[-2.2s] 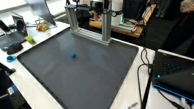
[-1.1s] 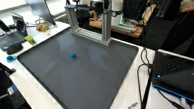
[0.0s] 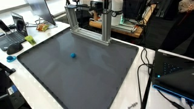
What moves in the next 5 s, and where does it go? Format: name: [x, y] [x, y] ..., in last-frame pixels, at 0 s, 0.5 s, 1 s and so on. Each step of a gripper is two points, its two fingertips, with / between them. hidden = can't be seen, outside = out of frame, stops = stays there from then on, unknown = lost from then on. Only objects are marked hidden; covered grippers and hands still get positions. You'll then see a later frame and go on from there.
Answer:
gripper: outside outside outside outside outside/[102, 0] [91, 1]/[101, 2] [91, 3]/[101, 4] [90, 3]/[100, 5] [90, 4]/[100, 5] [91, 5]/[99, 6] [92, 6]/[97, 7]

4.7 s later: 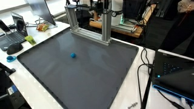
wooden roller with handle: [96, 21] [96, 21] [96, 21] [96, 21] [94, 21] [88, 22] [80, 27] [79, 32] [79, 38] [77, 43] [74, 46]
gripper: [92, 6]/[98, 7] [92, 6]/[98, 7] [92, 7]/[98, 8] [92, 8]/[97, 8] [91, 6]/[96, 7] [85, 4]/[90, 5] [76, 9]/[82, 10] [74, 17]/[79, 18] [75, 22]/[80, 24] [72, 29]/[77, 30] [69, 32]/[74, 34]

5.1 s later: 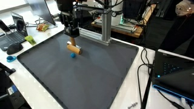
wooden roller with handle: [74, 46] [74, 48] [72, 50] [71, 51] [70, 51] [70, 52] [70, 52] [71, 52] [72, 51] [73, 50] [75, 49]
gripper: [69, 32]/[74, 34] [69, 35]/[73, 37] [67, 37]/[71, 39] [65, 38]/[70, 40] [65, 40]/[69, 42] [65, 40]/[69, 42] [66, 39]/[70, 42] [66, 39]/[70, 41] [66, 39]/[71, 41] [67, 38]/[72, 40] [69, 38]/[74, 40]

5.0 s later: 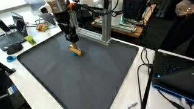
wooden roller with handle: [75, 49] [77, 49] [74, 49] [74, 50] [73, 50] [73, 51] [73, 51] [72, 52] [72, 52] [72, 53] [75, 50]
gripper: [69, 38]/[74, 40] [71, 38]/[75, 40] [68, 38]/[72, 40] [68, 38]/[72, 40] [68, 39]/[72, 41] [67, 39]/[71, 41] [67, 40]/[71, 42] [66, 40]/[71, 42] [66, 40]/[70, 42] [66, 41]/[70, 43] [69, 39]/[73, 41]

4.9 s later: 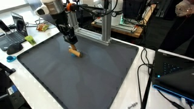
wooden roller with handle: [75, 51] [78, 49] [77, 49] [72, 39] [73, 33] [71, 37] [70, 40] [69, 43] [71, 45] [73, 47] [71, 46]
gripper: [68, 39]/[72, 41] [71, 39]/[75, 41] [70, 38]/[74, 40] [65, 26]/[70, 28] [67, 20]/[74, 21] [68, 20]/[75, 21] [66, 26]/[73, 26] [64, 32]/[70, 30] [66, 34]/[72, 32] [67, 36]/[73, 34] [65, 36]/[71, 33]

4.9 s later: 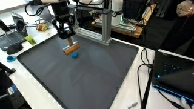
wooden roller with handle: [71, 46] [71, 49] [72, 51] [72, 52] [72, 52] [72, 52] [72, 52] stops
gripper: [65, 36]/[71, 33] [64, 39]/[70, 36] [65, 43]/[71, 40] [66, 43]/[71, 40] [66, 44]/[72, 40] [66, 44]/[71, 40] [65, 43]/[71, 40] [65, 43]/[70, 40] stops

